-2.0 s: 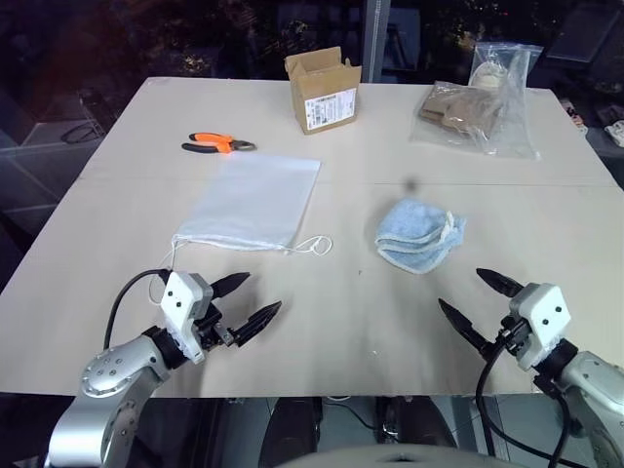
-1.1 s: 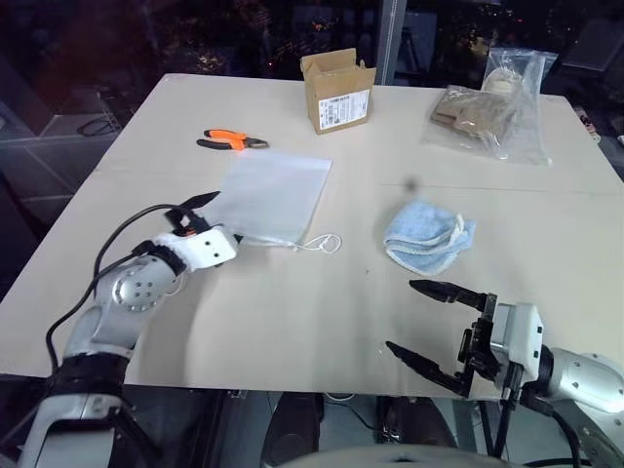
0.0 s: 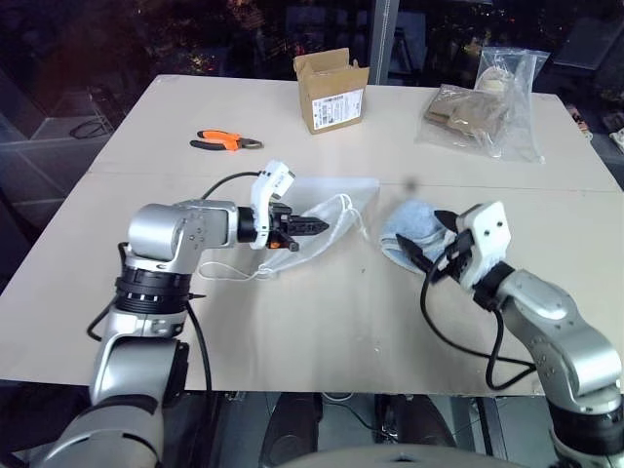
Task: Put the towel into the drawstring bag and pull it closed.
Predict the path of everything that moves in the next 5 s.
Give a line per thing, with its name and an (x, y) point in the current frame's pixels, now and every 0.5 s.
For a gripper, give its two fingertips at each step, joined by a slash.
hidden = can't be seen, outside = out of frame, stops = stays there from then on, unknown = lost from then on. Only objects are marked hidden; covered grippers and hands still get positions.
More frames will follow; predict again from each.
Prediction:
white drawstring bag: (312, 216) (333, 206) (334, 204) (340, 206) (336, 207) (344, 203) (340, 201) (334, 202) (334, 202) (341, 201) (357, 199)
light blue towel: (424, 236) (422, 235) (420, 237) (376, 270) (372, 260) (366, 254) (349, 259) (356, 261) (346, 265) (333, 269) (333, 258)
left gripper: (327, 224)/(330, 227) (364, 206)/(366, 209) (358, 201)/(360, 204) (365, 211)/(367, 214) (364, 211)/(366, 214) (366, 208)/(368, 211) (349, 208)/(351, 211) (344, 209)/(346, 212) (347, 208)/(349, 211) (348, 208)/(350, 211) (357, 210)/(359, 213)
right gripper: (396, 234)/(434, 212) (411, 237)/(431, 214) (420, 237)/(426, 232) (375, 262)/(390, 253) (372, 257)/(379, 244) (364, 257)/(363, 242) (352, 263)/(348, 248) (355, 274)/(376, 237) (344, 254)/(372, 234) (342, 250)/(359, 238) (347, 240)/(358, 227)

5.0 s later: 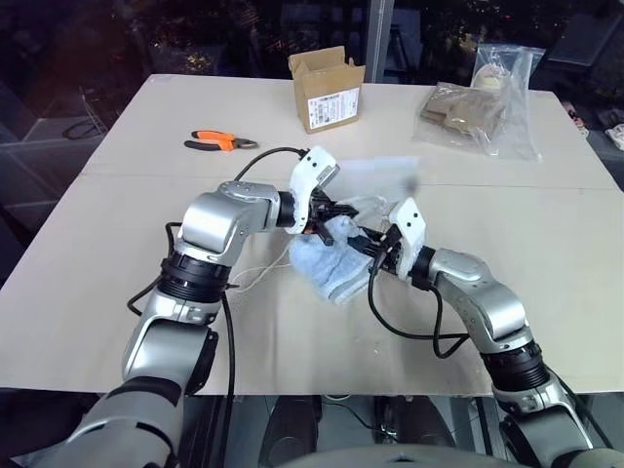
white drawstring bag: (357, 199) (312, 202) (304, 205) (314, 203) (334, 206) (354, 207) (343, 211) (379, 233) (389, 238) (373, 230) (354, 222)
light blue towel: (333, 258) (352, 270) (357, 287) (354, 278) (348, 260) (358, 270) (336, 287) (369, 302) (395, 304) (395, 277) (384, 268)
left gripper: (357, 210)/(359, 213) (309, 212)/(311, 215) (296, 205)/(307, 225) (309, 222)/(313, 230) (328, 219)/(330, 222) (351, 218)/(353, 221) (339, 209)/(341, 212) (377, 239)/(379, 242) (381, 265)/(382, 269) (370, 244)/(371, 247) (361, 227)/(363, 231)
right gripper: (347, 240)/(358, 227) (365, 252)/(378, 241) (368, 269)/(384, 258) (366, 264)/(384, 253) (359, 253)/(378, 242) (366, 261)/(377, 249) (348, 275)/(367, 260) (381, 294)/(405, 280) (405, 294)/(430, 283) (408, 269)/(432, 262) (399, 261)/(418, 255)

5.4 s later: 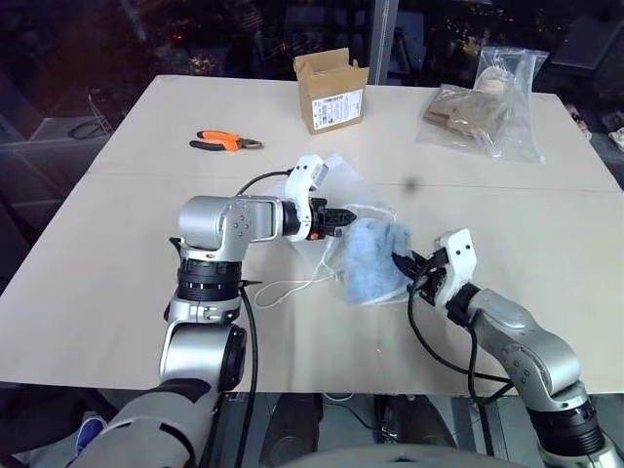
white drawstring bag: (338, 216) (347, 207) (353, 197) (359, 187) (365, 195) (360, 187) (363, 193) (355, 195) stops
light blue towel: (376, 261) (377, 259) (372, 252) (367, 245) (366, 247) (356, 223) (360, 196) (353, 196) (354, 193) (355, 191) (350, 191)
left gripper: (355, 214)/(357, 217) (363, 219)/(364, 222) (368, 221)/(369, 223) (372, 222)/(373, 225) (369, 214)/(371, 217) (356, 226)/(357, 229) (366, 223)/(367, 226) (346, 205)/(348, 208) (344, 196)/(346, 199) (336, 196)/(340, 202) (296, 225)/(310, 245)
right gripper: (392, 254)/(408, 250) (388, 249)/(403, 243) (379, 237)/(394, 231) (370, 225)/(384, 218) (370, 245)/(399, 235) (355, 230)/(364, 226) (360, 225)/(372, 214) (365, 250)/(386, 232) (396, 236)/(417, 224) (398, 226)/(406, 219) (418, 223)/(423, 217)

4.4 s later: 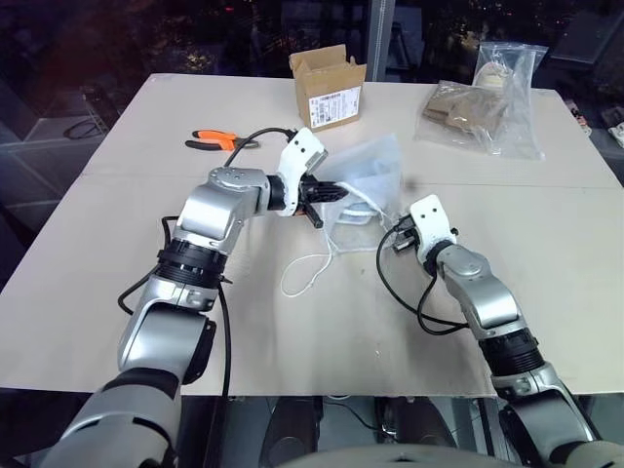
white drawstring bag: (358, 192) (352, 193) (356, 193) (354, 194) (351, 188) (356, 178) (372, 155) (391, 119) (383, 128) (370, 188) (367, 225)
light blue towel: (356, 191) (349, 191) (353, 191) (350, 193) (345, 188) (350, 176) (368, 156) (387, 128) (381, 135) (367, 191) (363, 224)
left gripper: (347, 190)/(349, 193) (290, 219)/(301, 239) (324, 247)/(344, 268) (314, 237)/(324, 249) (307, 209)/(309, 212) (304, 190)/(306, 193) (277, 135)/(279, 138) (206, 66)/(209, 70) (153, 66)/(156, 69) (240, 158)/(243, 162) (279, 229)/(295, 245)
right gripper: (394, 225)/(402, 218) (416, 228)/(422, 221) (422, 205)/(426, 198) (434, 181)/(437, 176) (449, 154)/(453, 149) (468, 142)/(472, 137) (519, 107)/(524, 102) (597, 54)/(602, 48) outside (432, 252)/(448, 236) (442, 274)/(471, 251)

